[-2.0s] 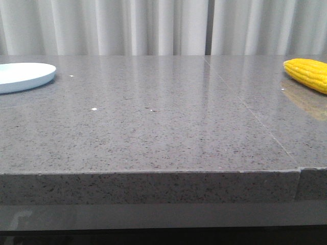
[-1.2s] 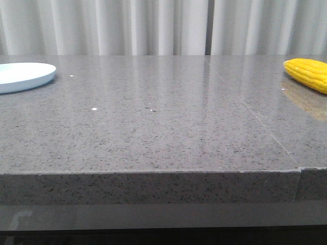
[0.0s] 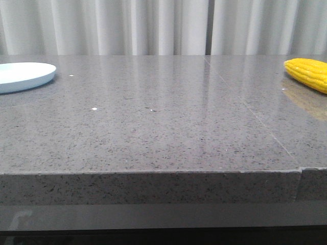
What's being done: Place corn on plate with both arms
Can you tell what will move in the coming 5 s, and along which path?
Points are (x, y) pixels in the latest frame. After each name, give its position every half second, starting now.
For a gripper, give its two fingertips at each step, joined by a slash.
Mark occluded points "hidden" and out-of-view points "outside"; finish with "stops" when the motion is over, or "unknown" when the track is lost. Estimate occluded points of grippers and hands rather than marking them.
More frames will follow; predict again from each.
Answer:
light blue plate: (7, 78) (7, 78) (7, 78) (7, 78) (7, 78) (7, 78) (7, 78) (7, 78) (10, 76) (48, 47) (119, 42)
robot's left gripper: outside outside outside outside outside outside outside outside outside outside (78, 20)/(78, 20)

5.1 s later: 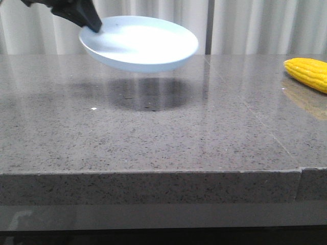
light blue plate: (138, 44) (146, 61) (153, 78) (159, 92) stops
yellow corn cob: (315, 76) (315, 76) (315, 76) (315, 76) (315, 76) (315, 76) (315, 76) (315, 76) (315, 76) (316, 76) (313, 62)
robot's left gripper: (94, 23)/(95, 23) (117, 63)/(117, 63) (106, 64)/(123, 61) outside outside outside outside stops
robot's right gripper: outside outside outside outside outside outside outside outside (319, 51)/outside (299, 75)/outside (304, 71)/(326, 71)

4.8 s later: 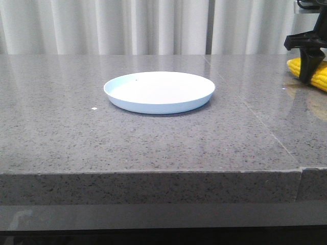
yellow corn cob: (317, 75) (305, 40) (254, 54) (203, 70) (160, 83) stops
robot's right gripper: (304, 77)/(326, 77) (288, 43)/(310, 44) (177, 39)/(199, 40) (146, 76)/(169, 79) (147, 55)/(181, 59) outside outside outside outside stops

